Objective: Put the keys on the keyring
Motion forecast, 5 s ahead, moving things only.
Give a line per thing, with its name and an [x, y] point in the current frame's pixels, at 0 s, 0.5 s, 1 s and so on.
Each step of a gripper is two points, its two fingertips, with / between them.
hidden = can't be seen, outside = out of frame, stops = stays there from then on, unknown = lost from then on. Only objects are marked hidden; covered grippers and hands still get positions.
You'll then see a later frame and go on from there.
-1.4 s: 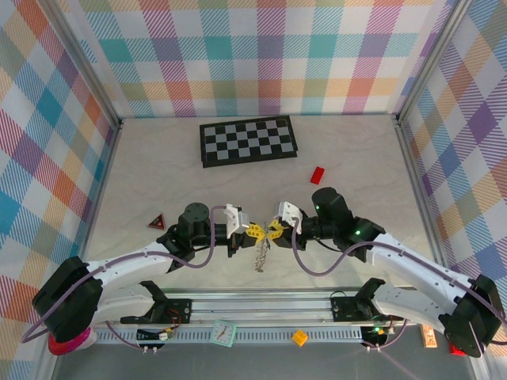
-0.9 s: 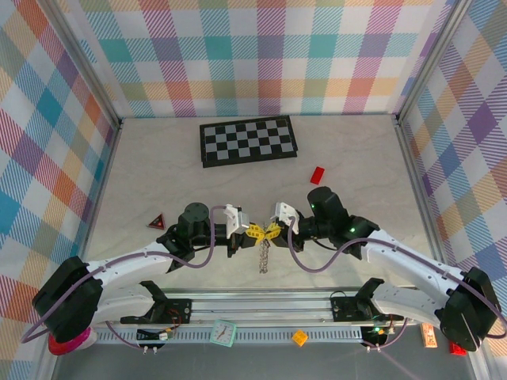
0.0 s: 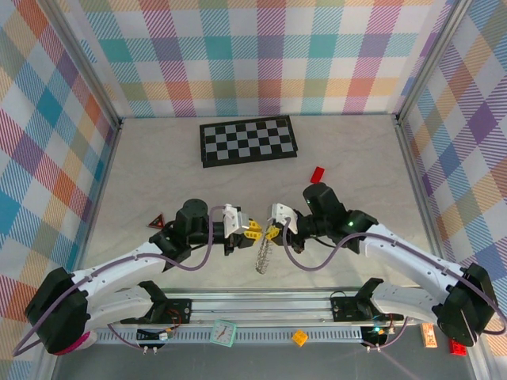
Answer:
metal disc with keyrings: [265, 247] [263, 248] [264, 246] [264, 241] [263, 238] [262, 237] [262, 241] stops
robot's right gripper: [267, 236]/[267, 236] [264, 237]/[264, 237] [271, 239]/[273, 227] [268, 241]/[270, 229] [269, 235]/[270, 230] [267, 229]/[267, 229] [267, 235]/[267, 235] [266, 239]/[266, 239] [267, 236]/[267, 236] [264, 241]/[264, 241] [272, 231]/[272, 231]

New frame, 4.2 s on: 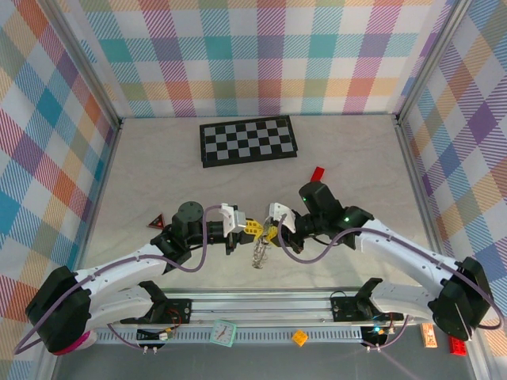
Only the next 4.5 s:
metal disc with keyrings: [262, 244] [262, 244] [262, 244] [263, 241] [264, 235] [221, 245] [252, 238] [255, 238] [259, 237] [261, 237]
key with black tag: [267, 238] [268, 236] [269, 233] hidden hidden hidden hidden hidden hidden [295, 229]
robot's left gripper: [263, 230]/[263, 230] [263, 231]/[263, 231] [260, 231]/[260, 231] [260, 225]/[262, 235] [227, 198]/[240, 213] [170, 189]/[193, 191] [168, 195]/[192, 195] [151, 194]/[178, 189] [156, 194]/[180, 191] [159, 189]/[185, 186]
robot's right gripper: [267, 239]/[267, 239] [267, 235]/[267, 235] [272, 231]/[272, 231] [273, 226]/[273, 226] [265, 222]/[265, 222] [238, 230]/[238, 229] [279, 225]/[279, 224] [300, 210]/[310, 196] [337, 197]/[352, 195] [338, 181]/[355, 180]

